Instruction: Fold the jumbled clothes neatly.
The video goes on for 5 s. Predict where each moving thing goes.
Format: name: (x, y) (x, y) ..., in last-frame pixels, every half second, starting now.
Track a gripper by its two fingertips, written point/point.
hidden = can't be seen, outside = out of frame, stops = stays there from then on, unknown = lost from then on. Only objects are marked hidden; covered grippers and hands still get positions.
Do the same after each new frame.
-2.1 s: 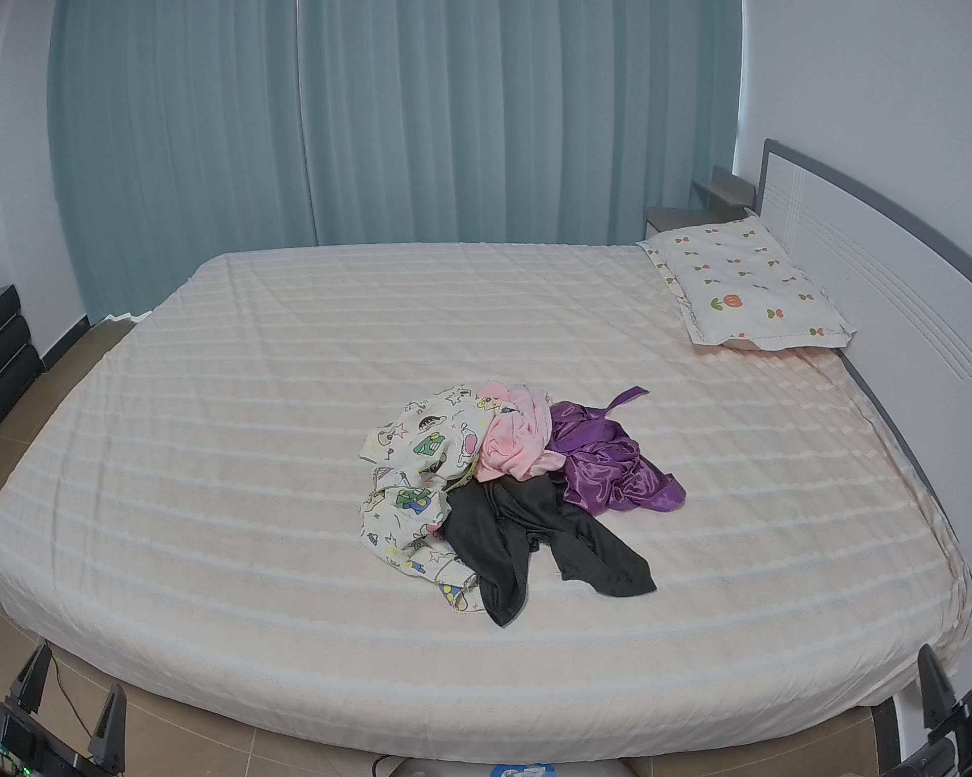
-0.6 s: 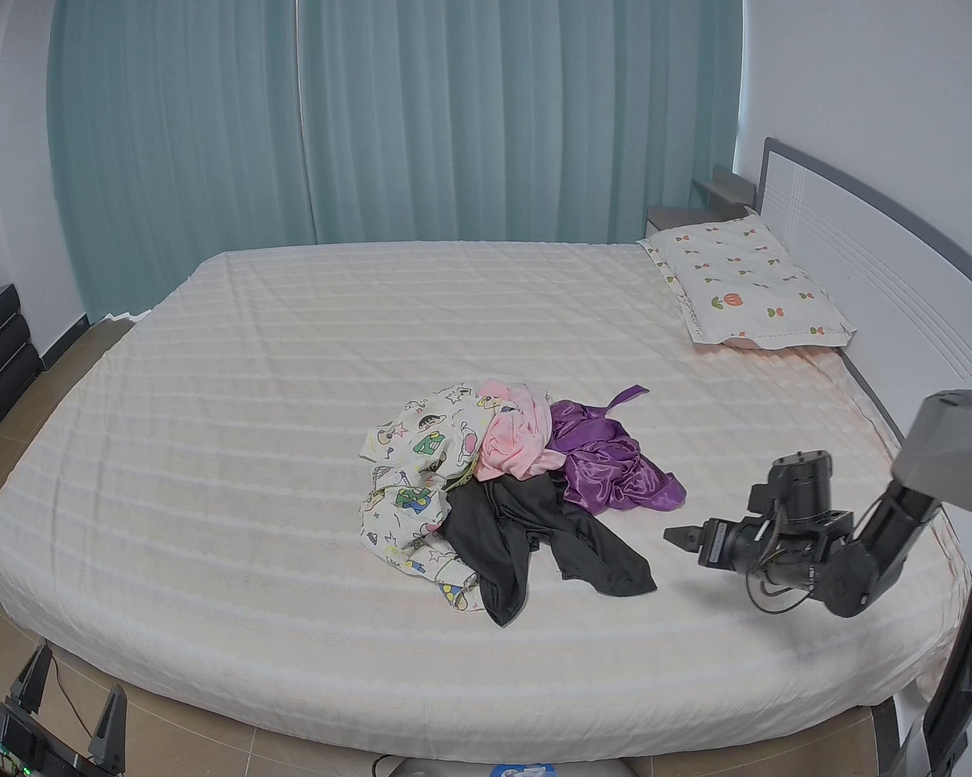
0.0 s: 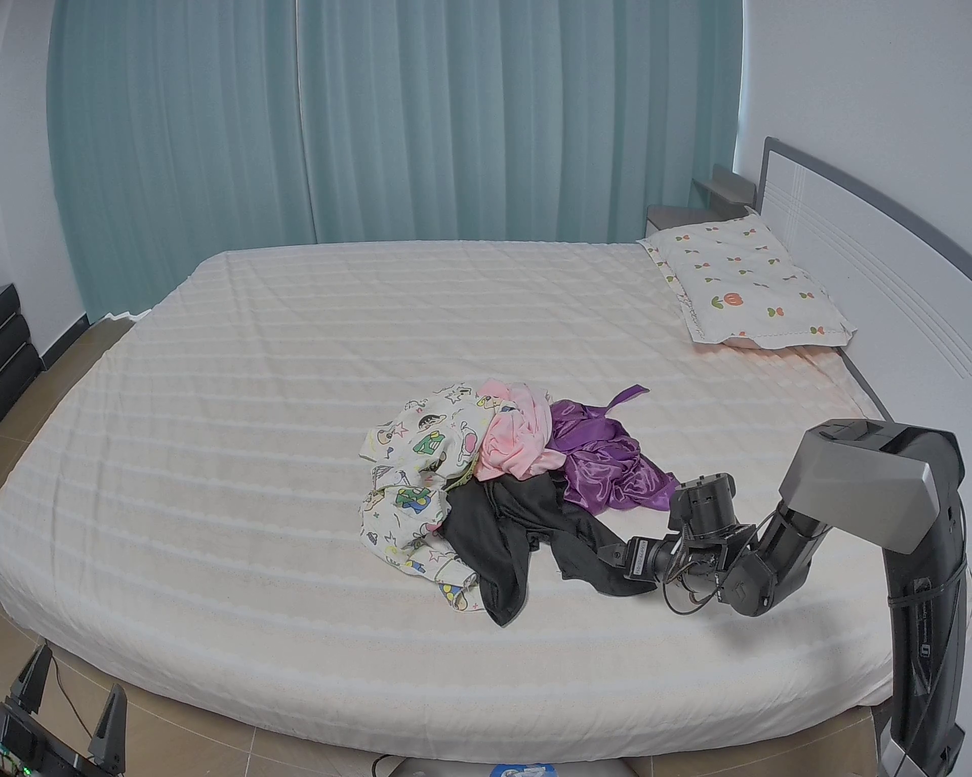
robot's left gripper: (48, 648)/(118, 687) (48, 647)/(119, 687) (21, 621)/(84, 661) (76, 558)/(141, 602) (259, 573)/(337, 585) (420, 614)/(499, 600) (454, 603)/(521, 577) (471, 558)/(533, 522) (479, 574)/(542, 545) (479, 573)/(516, 560) (486, 563)/(490, 561)
robot's right gripper: (601, 548)/(658, 557) (575, 556)/(634, 561) (602, 547)/(605, 548) (614, 539)/(617, 540) (621, 532)/(624, 534) (627, 533)/(630, 535) (628, 538)/(631, 540) (624, 536)/(627, 538) (624, 539)/(626, 541) (624, 541)/(626, 543) (627, 533)/(630, 534)

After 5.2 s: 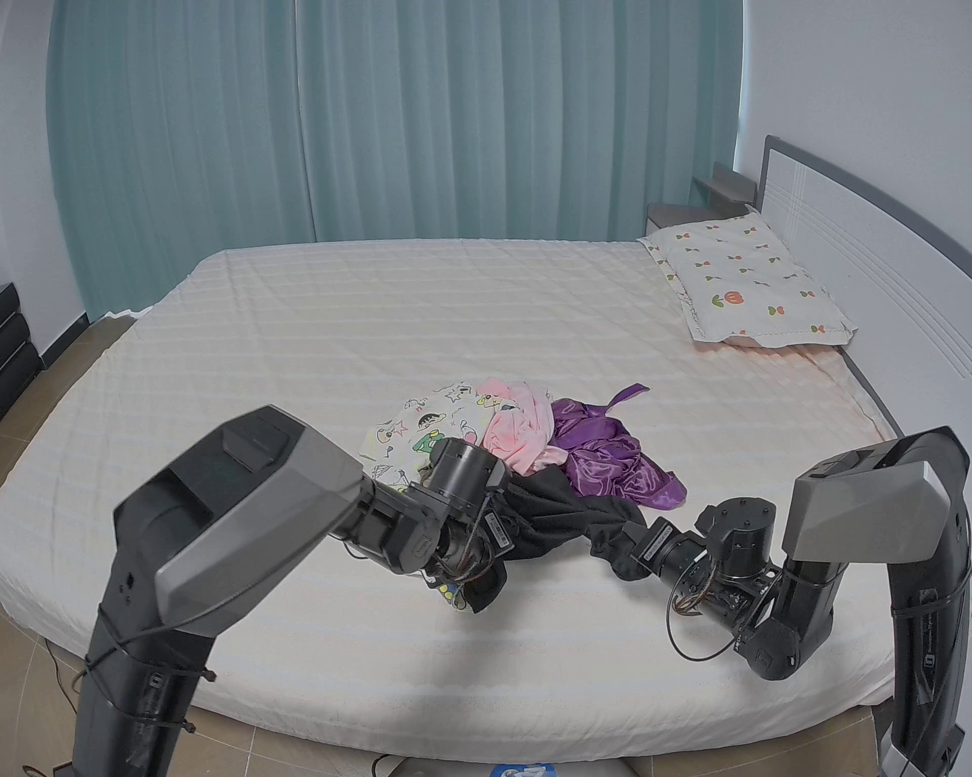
black shirt: (536, 525) (534, 504) (522, 522) (519, 546) (517, 544) (513, 526) (519, 514) (522, 510) (521, 508) (519, 505) (519, 497)
robot's left gripper: (479, 549)/(483, 547) (450, 419)/(455, 415) (422, 467)/(427, 463) (443, 514)/(447, 510) (436, 514)/(439, 510) (413, 488)/(416, 483) (393, 458)/(395, 453) (377, 438)/(380, 433) (362, 418)/(364, 413) (354, 410)/(356, 405) (360, 422)/(362, 417)
robot's right gripper: (631, 518)/(633, 520) (659, 404)/(661, 407) (650, 425)/(652, 427) (639, 476)/(641, 478) (635, 483)/(637, 485) (621, 448)/(624, 450) (604, 404)/(607, 406) (602, 378)/(604, 380) (612, 353)/(615, 356) (636, 325)/(638, 328) (655, 357)/(657, 360)

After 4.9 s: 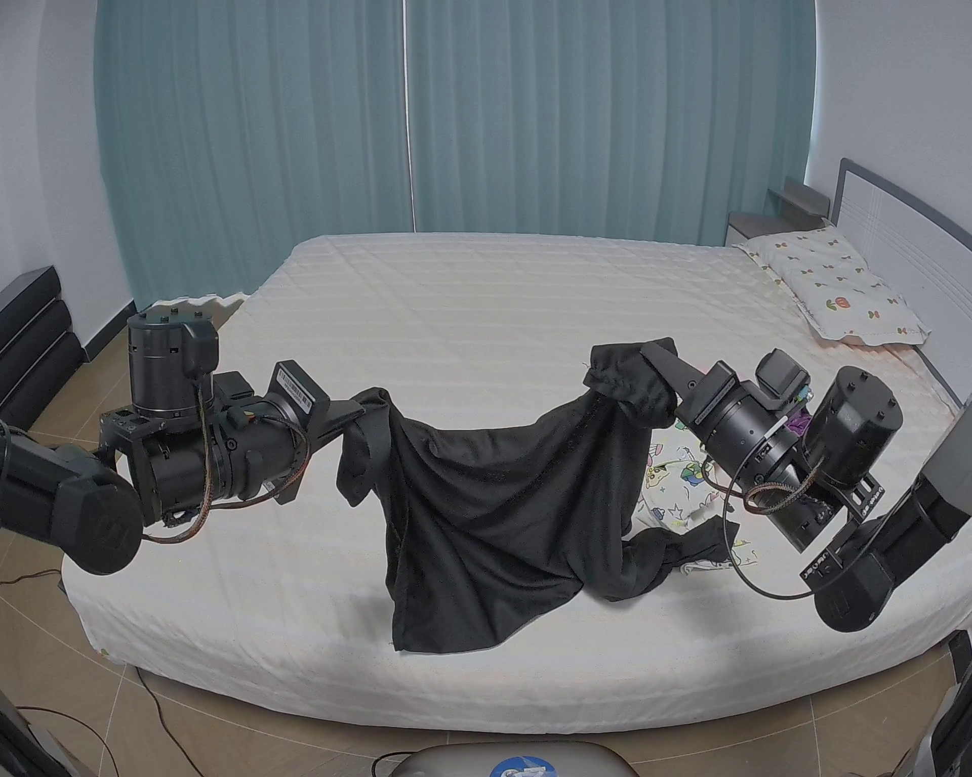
black shirt: (518, 502) (525, 475) (533, 447) (508, 453) (475, 467) (483, 530) (488, 566) (494, 604) (494, 602) (494, 594) (494, 580)
robot's left gripper: (357, 417)/(359, 411) (365, 435)/(367, 430) (320, 378)/(322, 372) (279, 330)/(281, 324) (303, 343)/(305, 337) (308, 397)/(310, 392) (327, 425)/(330, 418) (311, 468)/(338, 409) (295, 519)/(326, 459) (295, 590)/(336, 535) (306, 597)/(360, 557)
robot's right gripper: (653, 349)/(655, 351) (676, 389)/(678, 391) (761, 275)/(761, 279) (727, 156)/(728, 160) (630, 239)/(632, 242) (597, 297)/(600, 300) (582, 341)/(591, 347) (568, 381)/(614, 409) (598, 439)/(647, 468) (649, 482)/(689, 519) (655, 501)/(695, 537)

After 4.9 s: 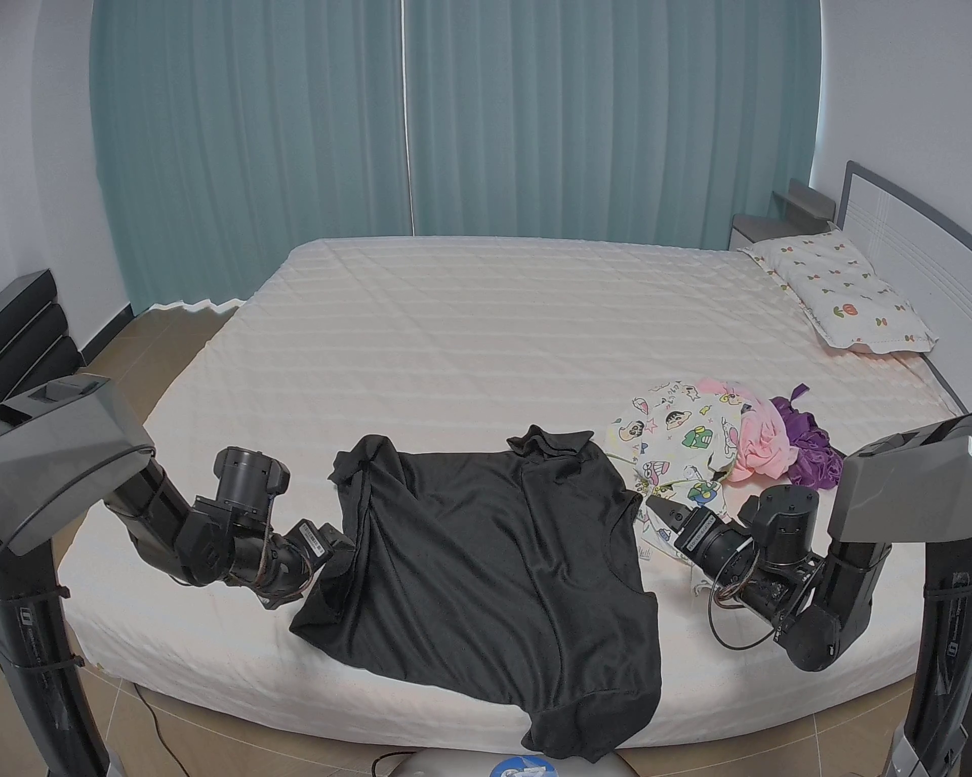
black shirt: (494, 580) (494, 580) (487, 580) (471, 581) (461, 584) (458, 586) (462, 587) (463, 587) (472, 589) (481, 590) (500, 594)
robot's left gripper: (305, 594)/(356, 550) (315, 602)/(334, 592) (272, 611)/(276, 609) (226, 632)/(229, 630) (208, 649)/(211, 647) (205, 655)/(208, 653) (205, 662)/(208, 661) (187, 667)/(240, 641) (190, 628)/(233, 588) (186, 622)/(223, 576) (185, 624)/(221, 577)
robot's right gripper: (654, 496)/(694, 533) (656, 507)/(696, 543) (656, 511)/(696, 546) (658, 522)/(699, 557) (636, 581)/(683, 604) (646, 624)/(655, 626) (678, 631)/(681, 631) (655, 609)/(704, 622) (666, 595)/(713, 613) (668, 579)/(712, 603) (668, 575)/(711, 600)

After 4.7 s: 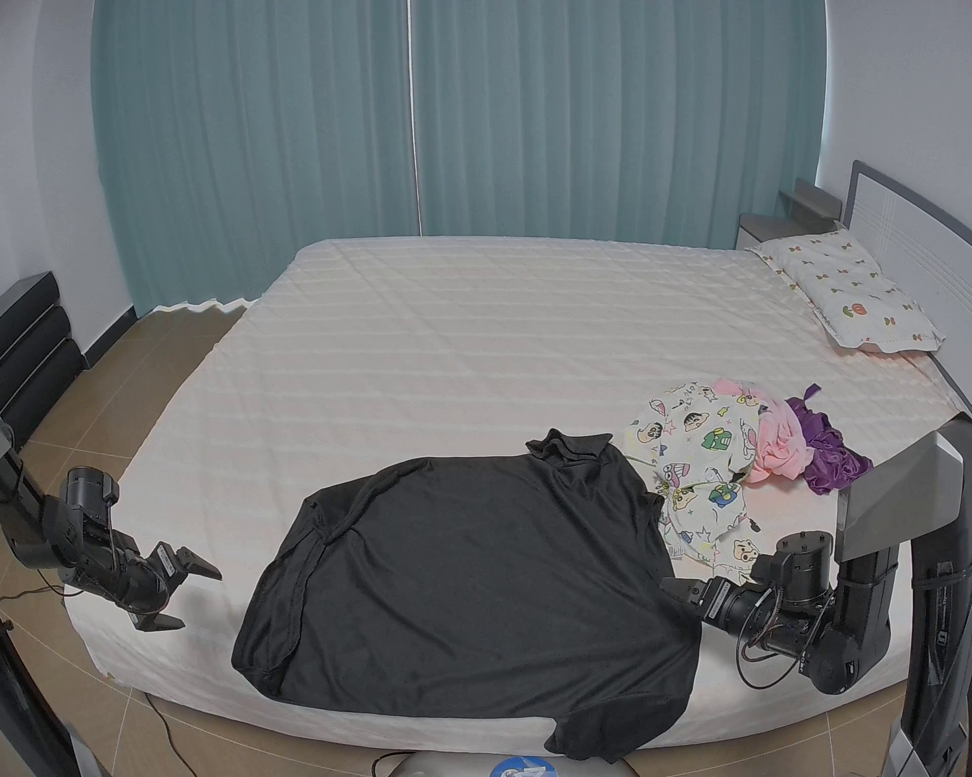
black shirt: (484, 590) (510, 596) (536, 601) (536, 612) (536, 623) (536, 625) (535, 625) (529, 620) stops
robot's left gripper: (185, 622)/(222, 576) (187, 626)/(222, 578) (222, 590)/(254, 530) (293, 556)/(333, 498) (351, 568)/(402, 522) (353, 572)/(409, 534) (373, 547)/(377, 545) (338, 474)/(341, 471) (313, 461)/(316, 458) (299, 489)/(338, 445) (320, 532)/(368, 491)

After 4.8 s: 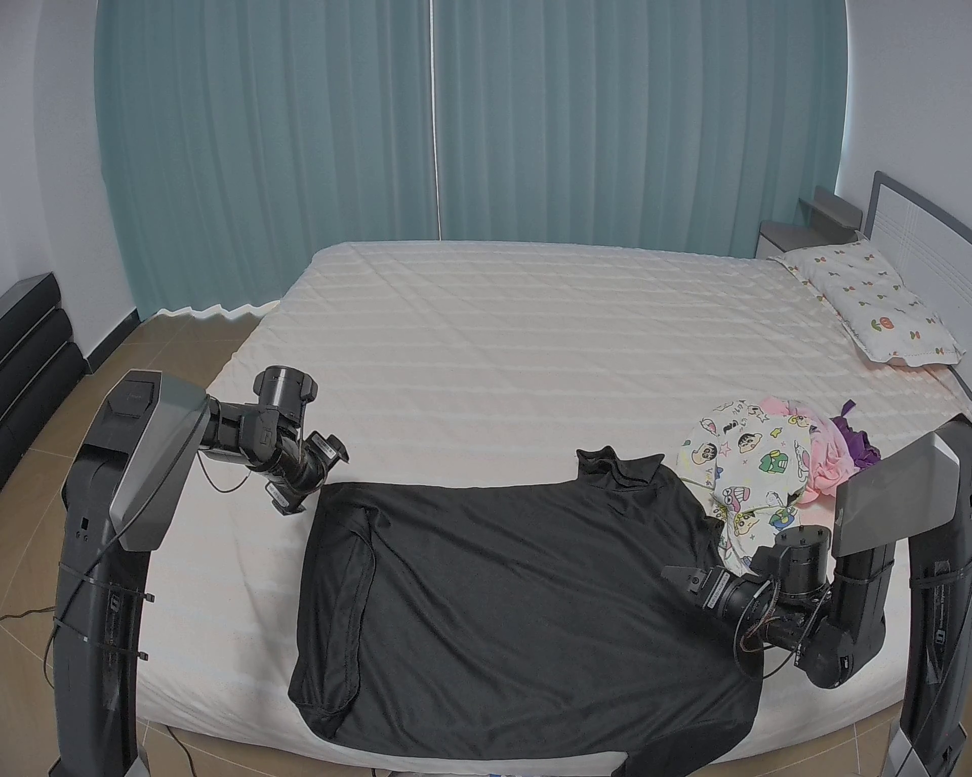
robot's left gripper: (309, 510)/(351, 466) (331, 540)/(382, 501) (352, 525)/(355, 523) (329, 537)/(350, 520) (321, 570)/(380, 543) (315, 567)/(380, 557) (287, 559)/(350, 556) (238, 542)/(299, 534) (286, 539)/(350, 533) (307, 550)/(370, 548) (258, 541)/(318, 538)

